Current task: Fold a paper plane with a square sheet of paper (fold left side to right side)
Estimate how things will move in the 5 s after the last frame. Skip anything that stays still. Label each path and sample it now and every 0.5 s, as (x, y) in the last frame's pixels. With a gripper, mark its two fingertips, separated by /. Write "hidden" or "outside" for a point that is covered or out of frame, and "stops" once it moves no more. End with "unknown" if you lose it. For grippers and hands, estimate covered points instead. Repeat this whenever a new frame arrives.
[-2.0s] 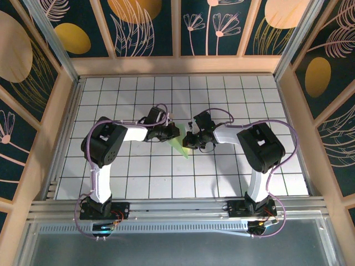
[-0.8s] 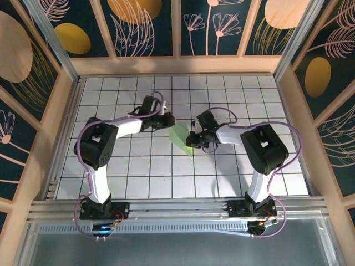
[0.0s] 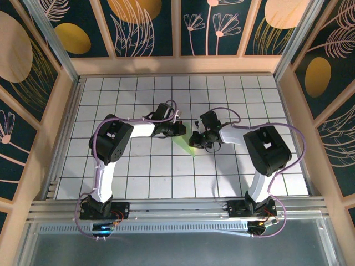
green paper: (183, 137) (183, 137) (183, 137) (183, 137) (183, 137) (183, 137) (183, 137) (183, 137) (183, 134) (180, 118) (180, 112)
robot's left gripper: (185, 132)/(185, 132) (185, 132)/(185, 132) (185, 132)/(185, 132) (185, 132)/(185, 132) (185, 132)/(185, 132) (185, 132)/(185, 132) (185, 127)/(188, 126) (170, 120)/(173, 119) (164, 117)/(168, 115) (173, 104)/(175, 101) (178, 107)/(180, 105)
robot's right gripper: (190, 145)/(190, 145) (187, 144)/(187, 144) (185, 146)/(185, 146) (186, 146)/(186, 146) (189, 151)/(190, 151) (192, 155)/(192, 155) (192, 135)/(197, 137) (186, 137)/(191, 138) (187, 134)/(187, 134) (187, 112)/(187, 112) (186, 111)/(186, 111)

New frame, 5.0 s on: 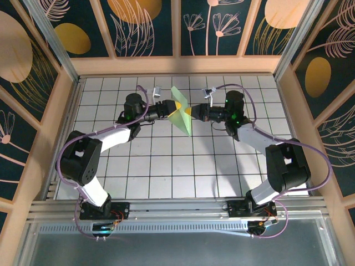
green paper: (180, 112) (181, 111) (182, 109) (184, 107) (187, 104) (190, 103) (189, 120) (194, 131) stops
robot's left gripper: (178, 108)/(180, 105) (179, 105)/(179, 105) (181, 105)/(181, 105) (183, 103)/(183, 103) (185, 105)/(185, 105) (158, 100)/(164, 98) (130, 103)/(140, 99) (132, 106)/(142, 102) (151, 115)/(160, 111) (179, 127)/(187, 123) (187, 125)/(190, 124)
robot's right gripper: (186, 111)/(186, 111) (186, 111)/(186, 111) (196, 110)/(202, 110) (188, 127)/(194, 129) (190, 117)/(192, 117) (192, 112)/(192, 112) (196, 133)/(196, 133) (182, 142)/(196, 136) (206, 121)/(224, 126) (213, 122)/(228, 131) (216, 124)/(230, 133)

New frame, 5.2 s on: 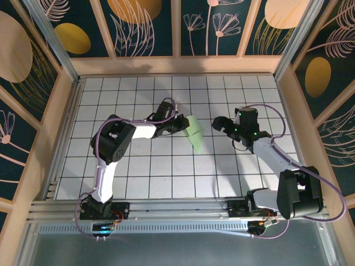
green paper: (194, 131) (181, 143) (181, 145) (181, 148) (183, 147) (184, 147) (185, 147) (185, 146) (186, 146) (188, 146) (190, 146)
robot's left gripper: (189, 124)/(189, 124) (176, 133)/(177, 133) (177, 138)/(177, 138) (177, 138)/(177, 138) (169, 131)/(173, 132) (180, 146)/(186, 150) (184, 156)/(191, 161) (180, 156)/(186, 162) (179, 157)/(183, 160) (180, 159)/(181, 160) (183, 161)/(184, 161)
robot's right gripper: (215, 123)/(228, 130) (195, 132)/(205, 134) (183, 135)/(190, 135) (184, 135)/(187, 135) (189, 133)/(189, 133) (192, 136)/(193, 136) (194, 137)/(194, 137) (194, 136)/(194, 136) (194, 137)/(194, 137) (196, 138)/(196, 138) (198, 138)/(199, 138)

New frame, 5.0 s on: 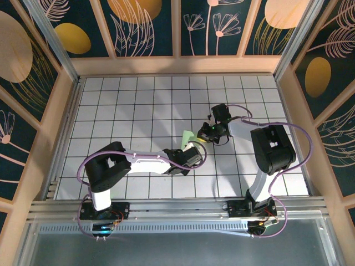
robot's left gripper: (183, 161)/(184, 161) (184, 159)/(184, 159) (182, 160)/(182, 160) (183, 157)/(183, 157) (183, 157)/(183, 157) (183, 159)/(183, 159) (183, 159)/(183, 159) (182, 158)/(185, 157) (181, 148)/(185, 147) (183, 148)/(184, 148) (182, 149)/(183, 149)
robot's right gripper: (198, 138)/(199, 138) (212, 127)/(218, 130) (207, 134)/(213, 137) (191, 140)/(197, 143) (189, 140)/(194, 143) stops

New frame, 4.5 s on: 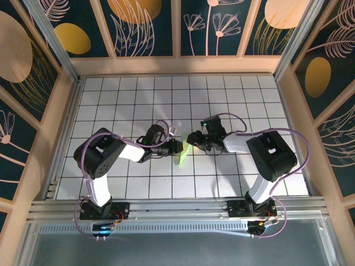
robot's left gripper: (183, 148)/(184, 148) (182, 149)/(183, 149) (182, 149)/(183, 149) (183, 149)/(183, 149) (183, 149)/(183, 149) (183, 149)/(183, 149) (181, 144)/(184, 143) (186, 147)/(186, 147) (185, 154)/(185, 154) (185, 158)/(185, 158) (186, 159)/(186, 159)

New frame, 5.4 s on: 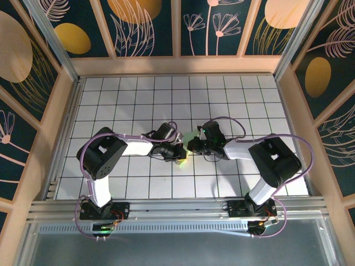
robot's right gripper: (188, 147)/(188, 147) (188, 149)/(188, 149) (193, 143)/(193, 143) (200, 132)/(201, 132) (204, 126)/(204, 126) (187, 146)/(187, 146) (186, 149)/(186, 149) stops

